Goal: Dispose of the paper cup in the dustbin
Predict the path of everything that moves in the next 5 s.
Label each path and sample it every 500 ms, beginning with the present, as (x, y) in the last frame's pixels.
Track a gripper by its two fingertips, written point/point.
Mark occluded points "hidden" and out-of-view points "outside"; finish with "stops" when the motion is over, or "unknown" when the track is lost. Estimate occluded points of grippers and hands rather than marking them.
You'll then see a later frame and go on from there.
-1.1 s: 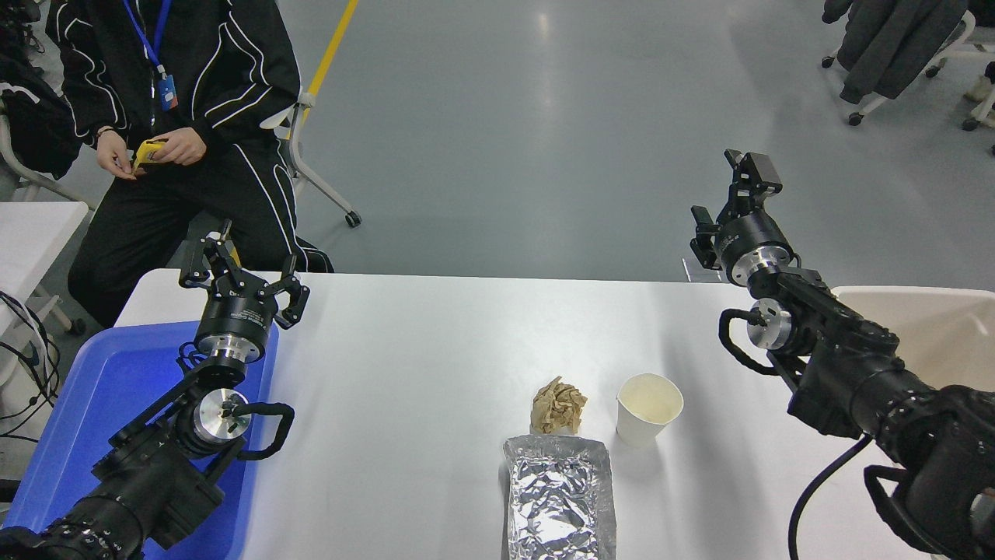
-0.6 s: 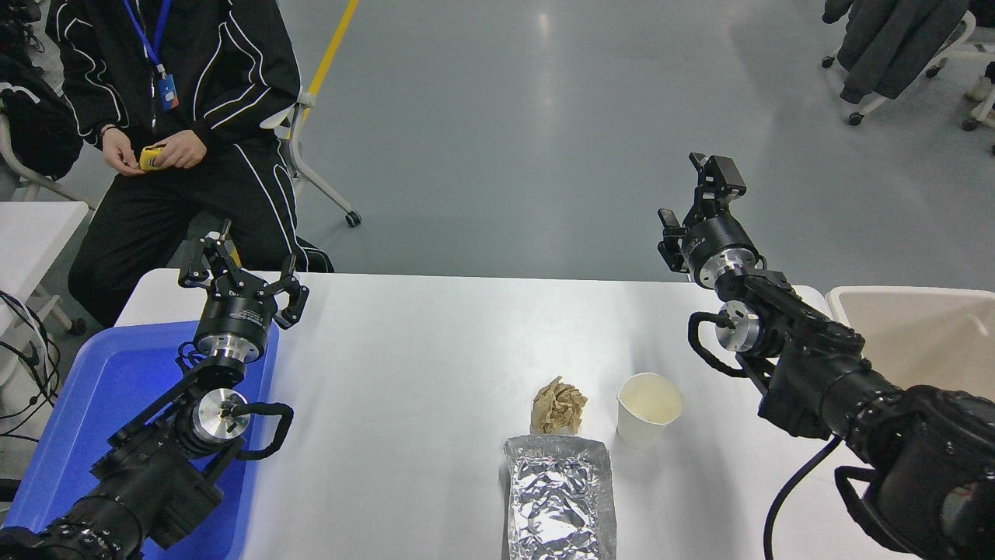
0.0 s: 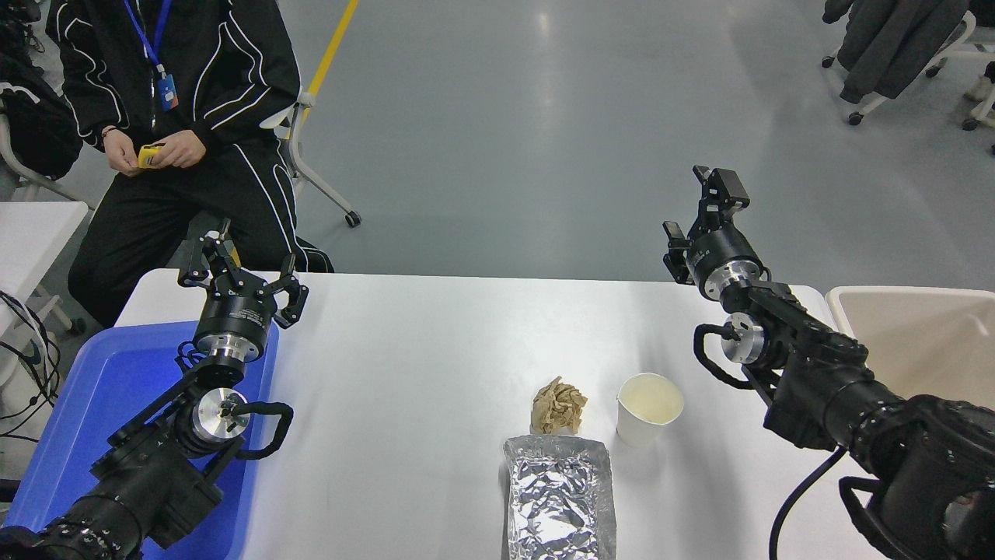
robot's right gripper: (699, 158)/(670, 209) (701, 179)/(673, 229) (701, 162)/(673, 213) (692, 143)/(674, 197) (673, 128)/(690, 174) (565, 204)/(614, 204) (570, 303)/(611, 266) (617, 364)/(648, 317) (638, 399)/(664, 350) (650, 409)/(670, 366) (666, 384)/(674, 370)

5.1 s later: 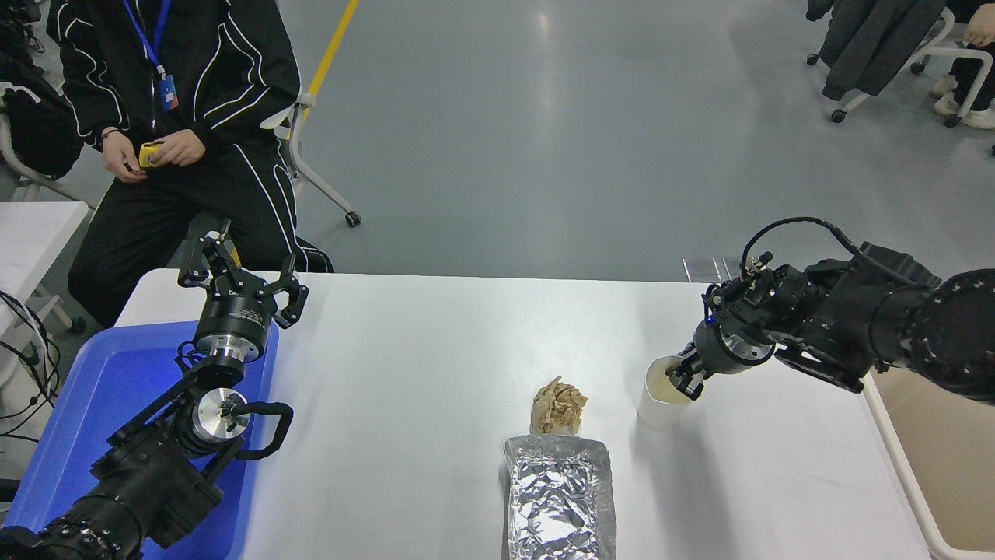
white paper cup: (665, 392) (662, 384) (616, 299) (651, 177) (799, 162) (981, 226) (989, 318) (971, 383) (955, 408) hidden hidden
robot's right gripper: (671, 377)/(672, 373) (675, 380)/(675, 380) (621, 299)/(621, 299) (649, 170)/(649, 170) (837, 136)/(837, 136) outside outside (988, 413)/(988, 413) (958, 398)/outside outside outside

